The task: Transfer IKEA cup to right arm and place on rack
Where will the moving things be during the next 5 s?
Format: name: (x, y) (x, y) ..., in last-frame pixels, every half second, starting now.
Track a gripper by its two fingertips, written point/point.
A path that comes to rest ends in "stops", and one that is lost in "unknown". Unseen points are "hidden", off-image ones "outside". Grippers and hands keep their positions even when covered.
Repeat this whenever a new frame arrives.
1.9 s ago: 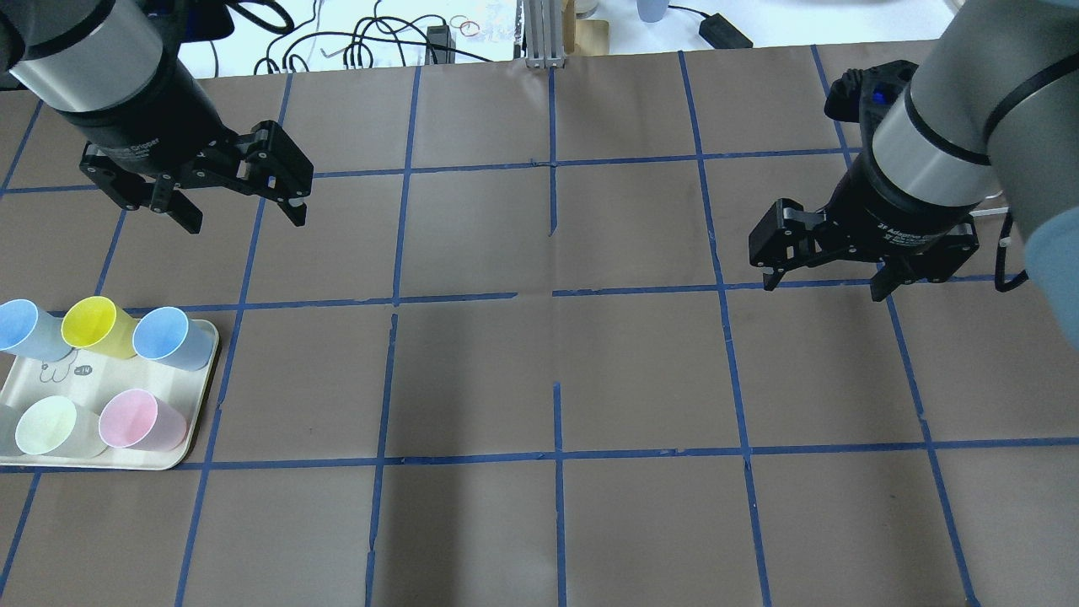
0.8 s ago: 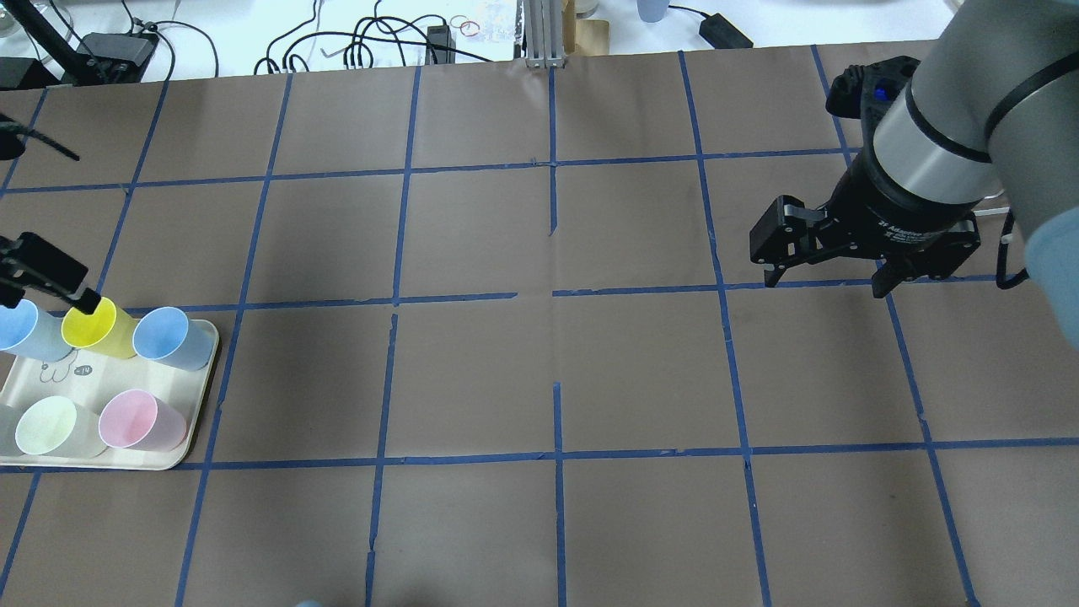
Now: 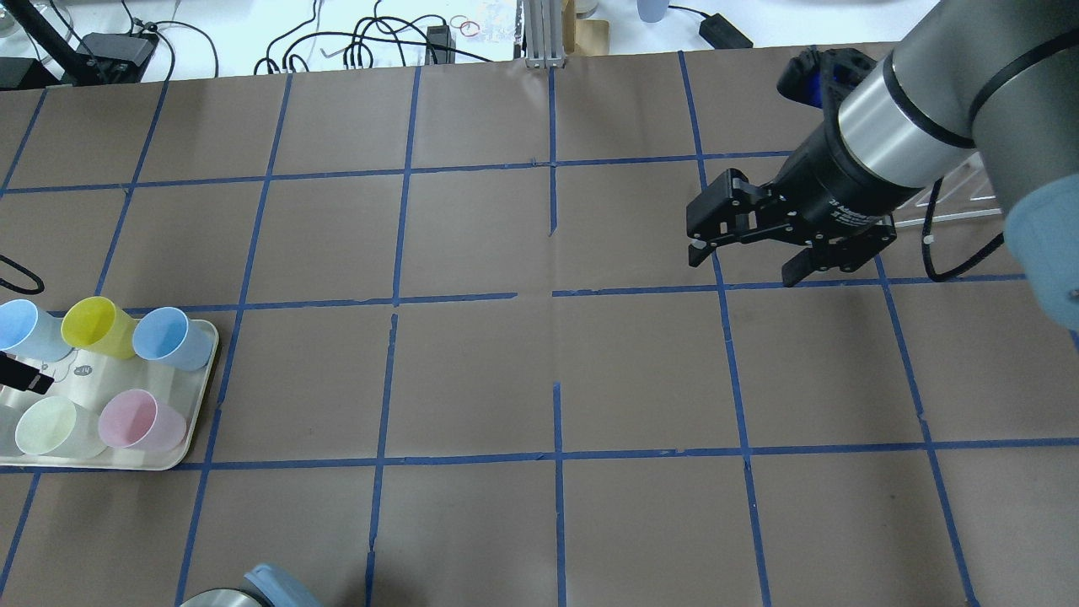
white plastic cup: (59, 428) (59, 428) (59, 428) (59, 428) (59, 428) (63, 426) (60, 420) (55, 413) (49, 405) (83, 374) (136, 330)
robot's left gripper: outside/(43, 385) outside/(41, 396) (6, 384)/(50, 405) (19, 388)/(57, 407) (29, 393)/(58, 408) (39, 399)/(57, 408) (42, 400)/(56, 407) (46, 401)/(48, 403) (34, 396)/(35, 397) outside (49, 330)/(49, 331)
robot's right gripper: (700, 260)/(785, 279) (625, 195)/(690, 240) (595, 137)/(631, 209) (587, 137)/(603, 207) (590, 117)/(590, 197) stops

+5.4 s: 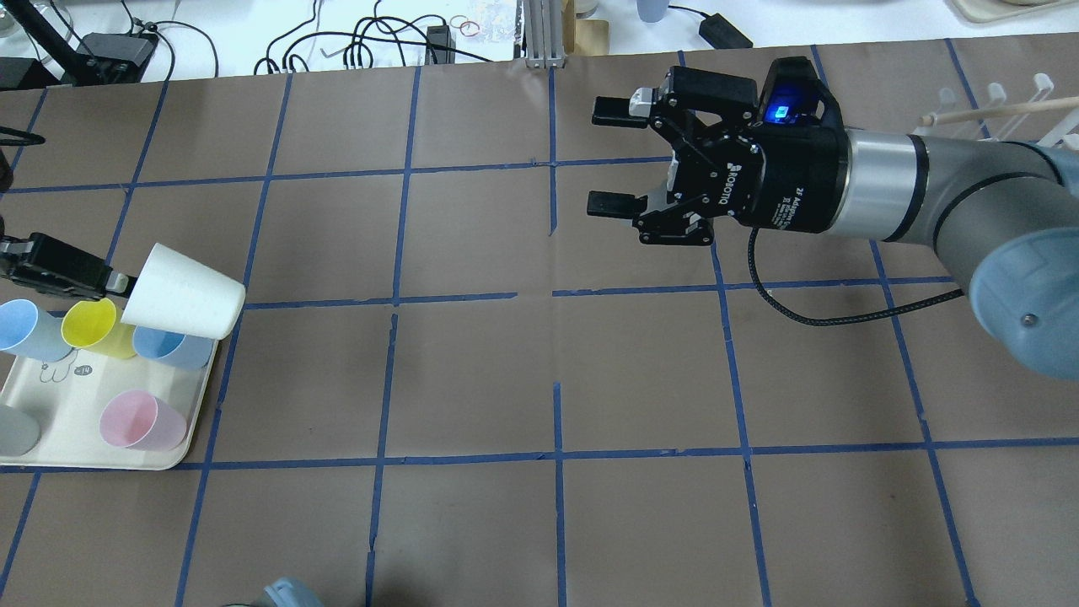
white plastic cup: (182, 293) (317, 205) (420, 189) (484, 185) (505, 182) (516, 177) stops
robot's left gripper: (159, 294)/(159, 293) (300, 226)/(299, 225) (419, 217)/(418, 215) (465, 215)/(465, 214) (486, 211)/(485, 209) (493, 208)/(493, 206) stops
robot's right gripper: (593, 114)/(587, 199) (593, 116)/(588, 201) (592, 117)/(587, 202) (590, 122)/(585, 206) (587, 127)/(583, 211) (578, 133)/(575, 217) (569, 136)/(567, 221) (563, 136)/(562, 222) (543, 145)/(545, 226) (538, 144)/(540, 218) (538, 137)/(540, 214)

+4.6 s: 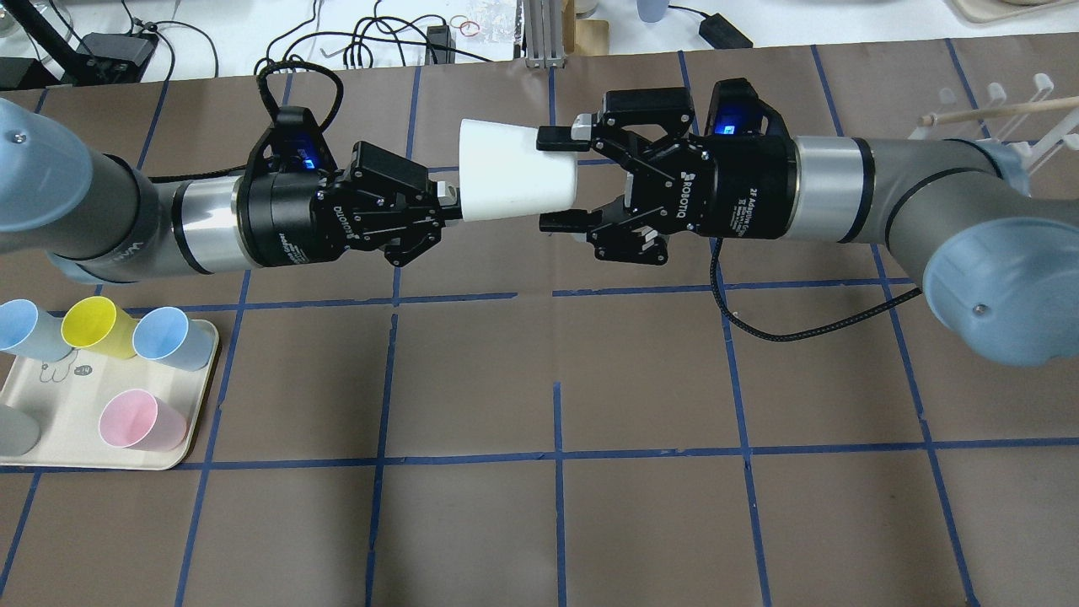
white plastic cup: (516, 169) (515, 169) (513, 170) (523, 162) (565, 135) (680, 154) (801, 175) (908, 178) (969, 163) (990, 151) (999, 152)
robot's left gripper: (493, 202)/(493, 200) (493, 202)/(493, 200) (493, 202)/(493, 200) (493, 204)/(492, 197) (480, 226)/(468, 162) (459, 215)/(448, 137) (425, 264)/(444, 212) (383, 287)/(436, 271) (327, 240)/(399, 245) (274, 187)/(356, 193) (268, 192)/(353, 192)
robot's right gripper: (538, 142)/(540, 217) (539, 137)/(540, 214) (536, 142)/(537, 210) (540, 140)/(541, 207) (586, 102)/(583, 171) (691, 107)/(697, 168) (801, 156)/(838, 186) (902, 176)/(948, 171) (966, 164)/(1011, 151) (990, 148)/(1034, 134) (996, 154)/(1039, 140)

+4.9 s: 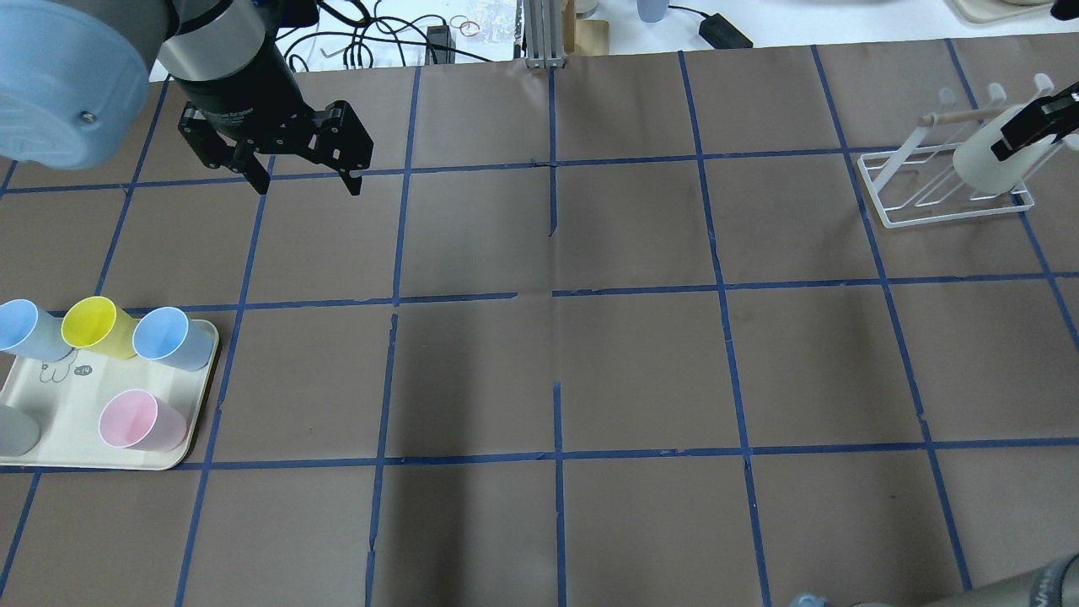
white plastic cup: (1000, 150) (995, 156) (982, 169) (973, 183) (968, 185) stops
robot's right gripper: (997, 152)/(1040, 138) (991, 158)/(1034, 144) (978, 169)/(1018, 157) (969, 184)/(1008, 172) (962, 192)/(999, 181) (957, 195)/(994, 184) (952, 193)/(1006, 178) (966, 178)/(1027, 166) (935, 169)/(1009, 164) (802, 185)/(884, 185) (767, 235)/(856, 235)

